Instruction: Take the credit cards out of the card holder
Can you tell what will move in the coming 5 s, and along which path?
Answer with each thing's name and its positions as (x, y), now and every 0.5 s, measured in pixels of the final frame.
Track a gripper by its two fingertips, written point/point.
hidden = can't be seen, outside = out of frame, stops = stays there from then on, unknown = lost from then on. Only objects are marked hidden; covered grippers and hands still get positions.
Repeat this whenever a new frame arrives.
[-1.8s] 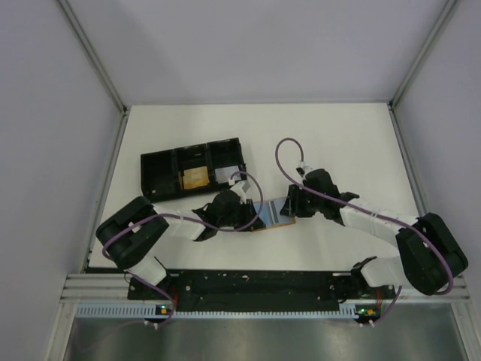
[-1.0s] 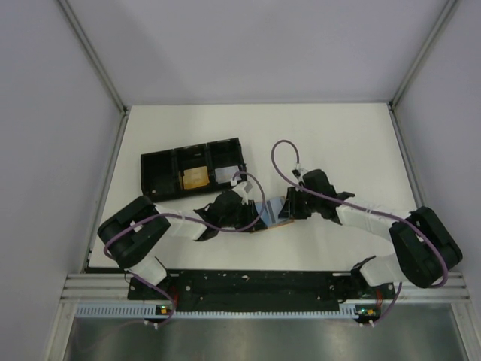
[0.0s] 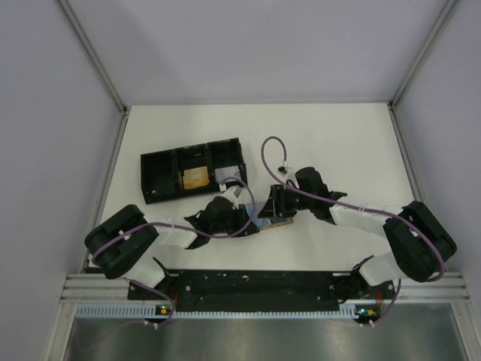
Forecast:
robot's left gripper: (255, 229)/(259, 229) (247, 221)/(251, 221) (255, 212)/(255, 212) (256, 214)/(256, 214) (248, 216)/(250, 216) (251, 217)/(251, 217) (252, 217)/(252, 217) (251, 218)/(254, 217) (255, 218)/(259, 216) stops
robot's right gripper: (258, 216)/(267, 215) (260, 210)/(267, 210) (262, 210)/(267, 210) (264, 212)/(265, 212) (263, 213)/(263, 213) (263, 211)/(263, 211) (263, 211)/(263, 211) (269, 213)/(269, 213) stops

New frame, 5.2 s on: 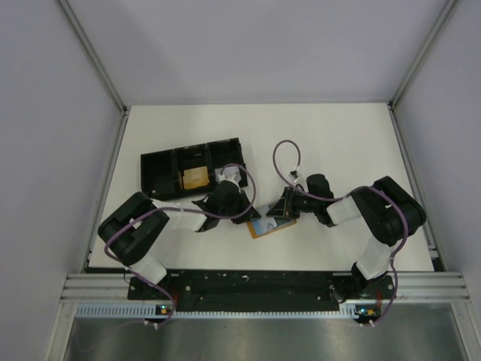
silver credit card: (268, 217) (268, 217) (268, 217) (268, 217) (268, 217) (268, 217) (268, 217) (270, 216) (272, 215) (277, 213) (284, 210)
robot's right gripper: (267, 214)/(268, 215) (269, 215)/(270, 215) (271, 213)/(272, 213) (273, 212)/(273, 212) (274, 212)/(275, 212) (272, 213)/(273, 213) (272, 214)/(272, 214) (276, 212)/(276, 212) (275, 211)/(276, 212) (276, 211)/(276, 211) (289, 204)/(289, 204)

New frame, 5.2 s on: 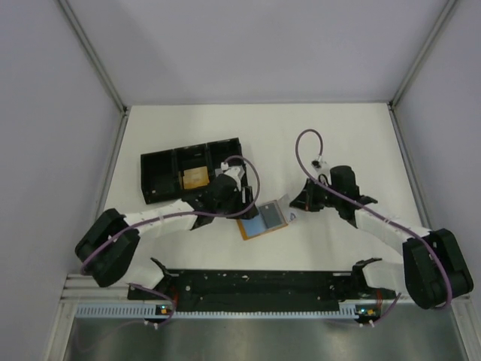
silver credit card: (288, 208) (279, 213) (276, 217) (259, 200) (238, 178) (222, 160) (227, 164) (228, 173) stops
robot's left gripper: (242, 211)/(257, 212) (256, 191)/(265, 210) (274, 198)/(275, 212) (275, 212)/(275, 212) (247, 185)/(247, 185) (219, 153)/(219, 153) (228, 159)/(228, 159) (222, 161)/(232, 160) (223, 159)/(235, 160) (252, 212)/(260, 212) (251, 219)/(252, 219)
robot's right gripper: (290, 204)/(290, 204) (280, 208)/(280, 208) (276, 212)/(276, 212) (275, 212)/(275, 212) (274, 210)/(284, 197) (278, 205)/(295, 195) (279, 204)/(296, 194) (279, 204)/(296, 195) (279, 208)/(295, 200) (269, 212)/(282, 207) (273, 213)/(283, 211)

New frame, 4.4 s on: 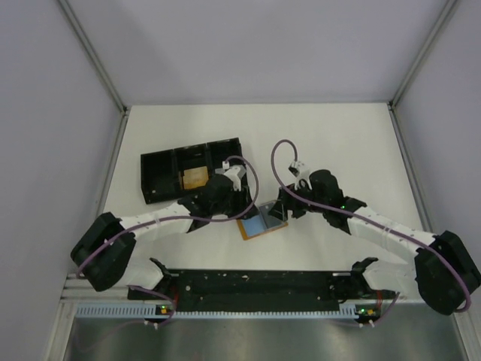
black credit card: (271, 216) (271, 216) (271, 216) (270, 216) (270, 216) (268, 216) (264, 214) (255, 219) (251, 224) stops
robot's left gripper: (250, 210)/(258, 211) (252, 218)/(253, 218) (250, 221)/(250, 221) (250, 221)/(250, 221) (250, 221)/(250, 221) (251, 222)/(251, 222) (251, 223)/(251, 223) (241, 222)/(241, 222) (242, 220)/(243, 220) (247, 225)/(247, 225) (247, 225)/(247, 225)
robot's right gripper: (269, 212)/(282, 207) (272, 214)/(283, 211) (271, 211)/(280, 209) (272, 217)/(280, 216) (274, 219)/(279, 218) (272, 219)/(276, 218) (261, 219)/(265, 218) (251, 222)/(257, 220) (254, 221)/(259, 220) (255, 219)/(259, 219) (260, 219)/(260, 219)

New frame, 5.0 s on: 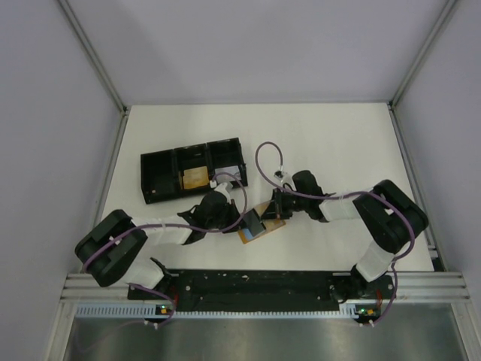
black credit card: (253, 223) (253, 222) (255, 221) (258, 219) (262, 217) (268, 211) (271, 206) (273, 204) (275, 202) (273, 208) (247, 207)
robot's left gripper: (247, 225)/(247, 225) (248, 225)/(248, 225) (248, 226)/(248, 226) (249, 226)/(249, 226) (249, 226)/(249, 226) (247, 225)/(247, 225) (245, 205)/(261, 214) (266, 209)/(277, 226) (281, 207)/(283, 211) (279, 208)/(279, 208) (255, 201)/(255, 201)
robot's right gripper: (260, 219)/(260, 219) (258, 219)/(258, 219) (263, 217)/(263, 217) (263, 216)/(265, 216) (263, 218)/(263, 218) (273, 207)/(273, 207) (277, 201)/(277, 201) (278, 204)/(278, 204) (279, 202)/(279, 202) (278, 198)/(283, 202) (282, 187)/(297, 190)

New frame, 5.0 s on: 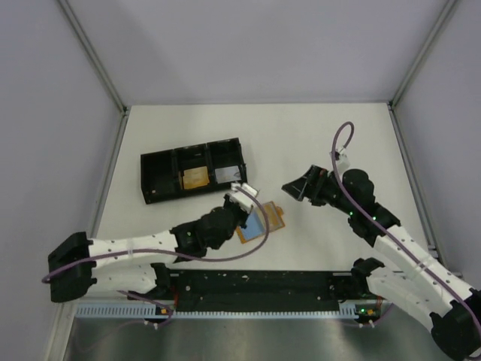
black credit card: (245, 207) (241, 198) (260, 214) (260, 216) (257, 209) (259, 182) (262, 174) (261, 176) (261, 184) (263, 201) (263, 210)
robot's left gripper: (251, 198)/(251, 198) (237, 194)/(237, 194) (254, 208)/(254, 208) (254, 213)/(254, 213) (241, 193)/(248, 209) (232, 187)/(242, 199) (244, 181)/(249, 190) (250, 179)/(252, 185) (252, 184)/(252, 184) (256, 201)/(256, 201) (254, 214)/(254, 214)
robot's right gripper: (284, 186)/(299, 189) (281, 198)/(295, 192) (265, 223)/(268, 207) (256, 219)/(255, 215) (256, 207)/(256, 207) (264, 179)/(264, 179) (267, 172)/(267, 172) (265, 176)/(265, 176) (264, 185)/(266, 175) (271, 201)/(275, 181) (270, 214)/(269, 204)

